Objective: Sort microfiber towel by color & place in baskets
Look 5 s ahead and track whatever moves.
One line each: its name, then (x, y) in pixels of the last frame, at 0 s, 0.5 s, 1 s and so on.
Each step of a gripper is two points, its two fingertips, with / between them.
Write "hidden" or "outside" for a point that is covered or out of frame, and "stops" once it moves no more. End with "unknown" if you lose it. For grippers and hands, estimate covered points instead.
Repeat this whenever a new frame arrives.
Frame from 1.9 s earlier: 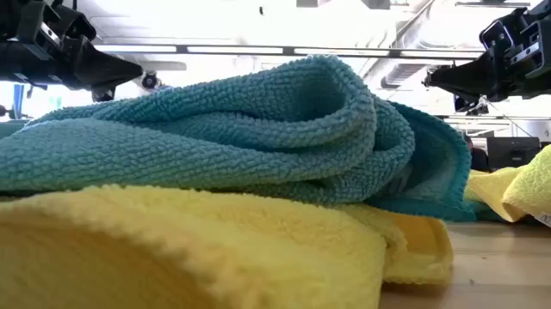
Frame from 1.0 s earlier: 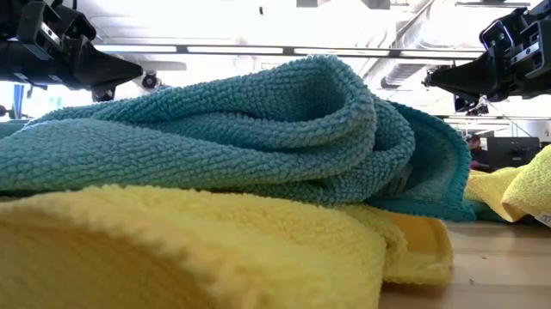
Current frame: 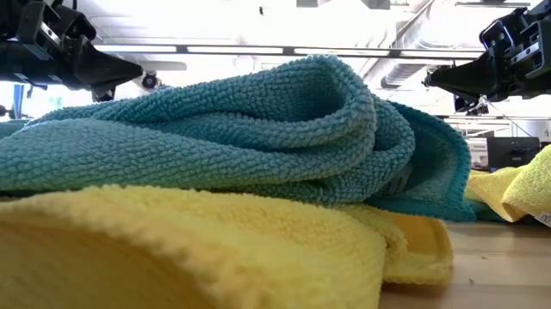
robot's right gripper: (430, 79)/(430, 79) (430, 79)/(430, 79) (430, 79)/(430, 79) (430, 78)/(430, 78) (427, 58)/(427, 58) (424, 16)/(424, 16) (450, 36)/(450, 36) (518, 16)/(526, 20) outside outside outside

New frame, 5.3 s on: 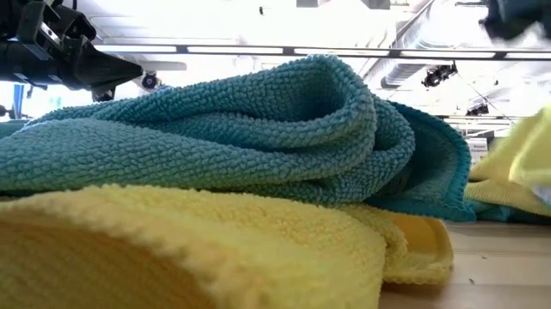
yellow towel with tag: (532, 154) (446, 63) (320, 39) hidden hidden hidden hidden hidden hidden hidden hidden
robot's right gripper: outside outside outside (273, 49)/(273, 49) (264, 112)/(264, 112) (264, 157)/(264, 157) (264, 188)/(264, 188) (256, 187)/(259, 188) (253, 141)/(266, 146) (272, 93)/(284, 98) (330, 67)/(340, 77)

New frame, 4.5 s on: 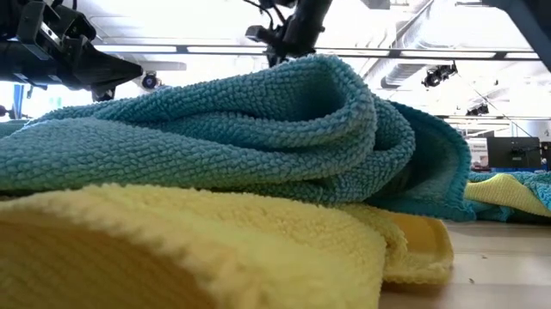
teal towel: (22, 148) (22, 148) (22, 148) (22, 148) (22, 148) (22, 148) (22, 149) (30, 132) (56, 96) (129, 59) (190, 59)
robot's left gripper: (143, 71)/(143, 71) (143, 69)/(143, 69) (159, 47)/(159, 47) (146, 51)/(146, 51) (107, 76)/(109, 75) (68, 105)/(68, 107) (36, 123)/(29, 126) (22, 130)/(21, 130) (84, 42)/(84, 42) outside outside
robot's right gripper: (272, 93)/(284, 98) (330, 67)/(340, 77) (415, 77)/(416, 88) (434, 98)/(430, 107) (437, 102)/(433, 110) (437, 102)/(433, 110) (436, 101)/(432, 109) (435, 101)/(431, 109) (434, 100)/(431, 108) stops

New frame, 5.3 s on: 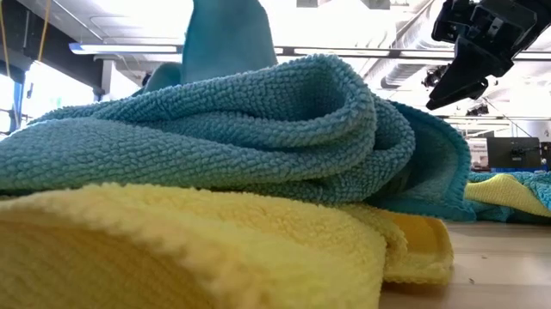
teal towel: (220, 67) (236, 93) hidden hidden hidden hidden hidden hidden hidden hidden hidden
robot's left gripper: outside (287, 63)/(287, 63) (245, 99)/(245, 99) (247, 162)/(247, 162) (249, 165)/(257, 164) (247, 143)/(264, 139) (246, 81)/(260, 73) (195, 71)/(201, 65) (152, 60)/(154, 52) (142, 52)/(142, 43) (141, 52)/(141, 43)
robot's right gripper: (430, 99)/(428, 108) (430, 99)/(428, 108) (430, 99)/(428, 108) (430, 99)/(428, 108) (430, 99)/(428, 108) (430, 99)/(428, 108) (422, 93)/(423, 103) (386, 55)/(388, 70) (395, 109)/(408, 113) (419, 165)/(436, 164) (426, 192)/(434, 191)

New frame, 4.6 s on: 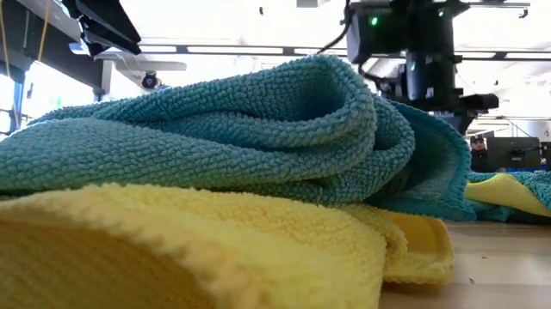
yellow towel: (478, 193) (473, 183) (468, 174) (429, 132) (382, 83) (335, 82) (288, 93) hidden hidden hidden hidden
teal towel: (518, 197) (518, 195) (518, 193) (513, 195) (507, 199) stops
robot's left gripper: (142, 52)/(141, 43) (141, 52)/(141, 43) (142, 52)/(141, 43) (129, 70)/(127, 64) (125, 80)/(123, 74) stops
robot's right gripper: (422, 174)/(440, 172) (430, 191)/(431, 191) (426, 143)/(426, 143) (408, 56)/(408, 56) outside outside (287, 29)/(287, 29) (262, 72)/(262, 72) (259, 141)/(259, 141) (261, 164)/(261, 164) (262, 189)/(262, 189)

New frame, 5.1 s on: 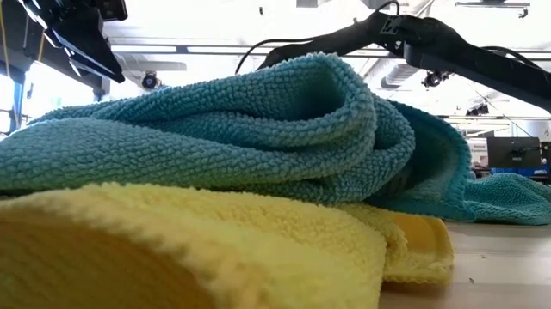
yellow towel: hidden hidden hidden hidden hidden hidden hidden hidden hidden (102, 106) (146, 58)
robot's left gripper: (125, 80)/(123, 73) (125, 80)/(123, 73) (125, 80)/(123, 73) (126, 81)/(127, 74) (125, 93)/(128, 85) (121, 92)/(125, 87) (111, 114)/(120, 112) (83, 162)/(102, 164) (89, 176)/(90, 176) (116, 84)/(116, 84) (195, 39)/(195, 39)
robot's right gripper: (262, 190)/(262, 190) (259, 183)/(269, 184) (272, 131)/(282, 133) (304, 92)/(310, 92) (332, 43)/(337, 44) (407, 61)/(411, 65) (424, 86)/(429, 91) stops

